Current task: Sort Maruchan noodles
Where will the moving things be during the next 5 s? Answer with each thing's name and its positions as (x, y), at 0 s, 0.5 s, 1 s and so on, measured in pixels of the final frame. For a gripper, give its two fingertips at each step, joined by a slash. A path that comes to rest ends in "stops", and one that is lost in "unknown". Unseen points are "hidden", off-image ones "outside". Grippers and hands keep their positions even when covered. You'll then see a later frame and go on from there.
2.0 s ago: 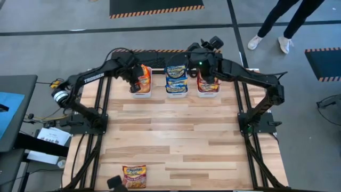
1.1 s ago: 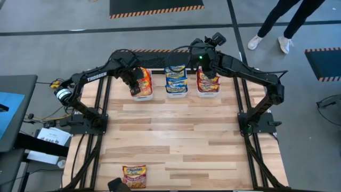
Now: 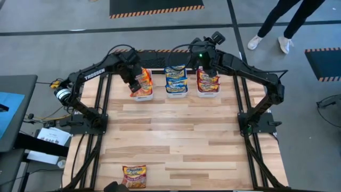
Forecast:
robot's left gripper: (135, 84)/(137, 87) (132, 84)/(134, 87) (130, 92)/(133, 94) (134, 92)/(137, 94) (136, 94)/(138, 96) (134, 94)/(137, 97) (134, 88)/(137, 90) (138, 85)/(141, 87) (135, 90)/(137, 92) (136, 88)/(139, 90) (138, 91)/(140, 93)

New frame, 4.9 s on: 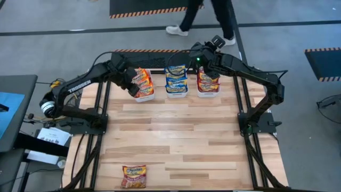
robot's left gripper: (136, 87)/(138, 90) (139, 99)/(141, 102) (136, 101)/(138, 105) (132, 96)/(134, 99) (128, 101)/(130, 103) (115, 112)/(116, 116) (114, 121)/(115, 127) (121, 142)/(121, 147) (126, 151)/(126, 157) (129, 161)/(129, 166) (130, 165)/(129, 171)
robot's right gripper: (202, 46)/(206, 42) (202, 46)/(206, 42) (202, 46)/(206, 42) (202, 46)/(206, 42) (200, 48)/(204, 44) (185, 69)/(189, 64) (175, 102)/(181, 96) (178, 134)/(182, 129) stops

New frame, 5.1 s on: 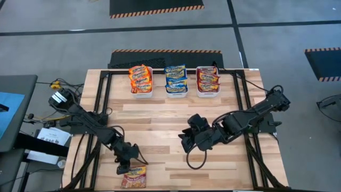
maroon Maruchan noodle packet: (134, 177) (135, 180) (137, 178) (142, 167) (147, 153) (152, 142) (157, 131) (159, 124) (160, 121) (163, 115) (174, 105)
robot's left gripper: (130, 166)/(129, 171) (131, 170)/(130, 175) (131, 173)/(131, 173) (138, 164)/(138, 164) (142, 150)/(142, 150) (146, 141)/(146, 141) (152, 128)/(152, 128) (155, 120)/(155, 120) (157, 117)/(157, 117) (160, 107)/(160, 107) (162, 95)/(162, 98)
robot's right gripper: (178, 135)/(183, 130) (178, 135)/(183, 130) (178, 135)/(183, 131) (178, 133)/(182, 129) (174, 126)/(177, 120) (172, 122)/(174, 114) (166, 123)/(166, 115) (164, 122)/(163, 114) (164, 120)/(164, 113) (166, 116)/(166, 116) (174, 108)/(174, 108)

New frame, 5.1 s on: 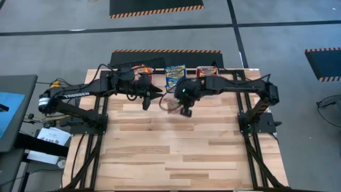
maroon Maruchan noodle packet: (176, 103) (197, 77) (204, 78) (207, 83) (208, 86) stops
robot's left gripper: (162, 92)/(163, 95) (161, 83)/(162, 86) (160, 81)/(161, 84) (159, 80)/(160, 83) (158, 82)/(159, 85) stops
robot's right gripper: (177, 105)/(177, 105) (198, 77)/(198, 77) (209, 79)/(209, 79) (209, 81)/(209, 81) (205, 83)/(205, 83) (209, 87)/(209, 86) (208, 86)/(210, 81) (212, 93)/(215, 89) stops

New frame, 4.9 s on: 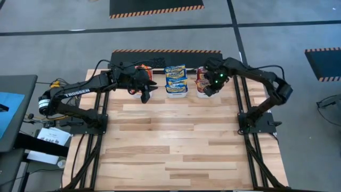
robot's left gripper: (157, 84)/(158, 87) (157, 83)/(157, 86) (157, 83)/(157, 86) (157, 83)/(157, 86) (156, 83)/(157, 86) (156, 82)/(157, 85) (137, 81)/(138, 84) (127, 94)/(128, 97) (129, 102)/(130, 105) (132, 104)/(133, 107) (132, 105)/(133, 108)
robot's right gripper: (210, 95)/(213, 92) (206, 81)/(210, 78) (210, 88)/(214, 86) (210, 90)/(214, 87) (210, 90)/(214, 88) (211, 86)/(215, 84) (202, 69)/(205, 65) (200, 70)/(203, 67) (200, 71)/(203, 69) (210, 82)/(211, 78) (234, 88)/(234, 83)

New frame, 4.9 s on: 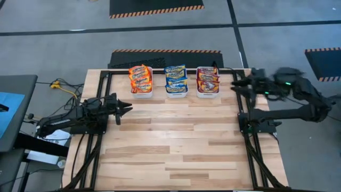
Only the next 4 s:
robot's right gripper: (228, 88)/(228, 83) (232, 101)/(231, 95) (221, 111)/(220, 106) (215, 117)/(214, 112) stops

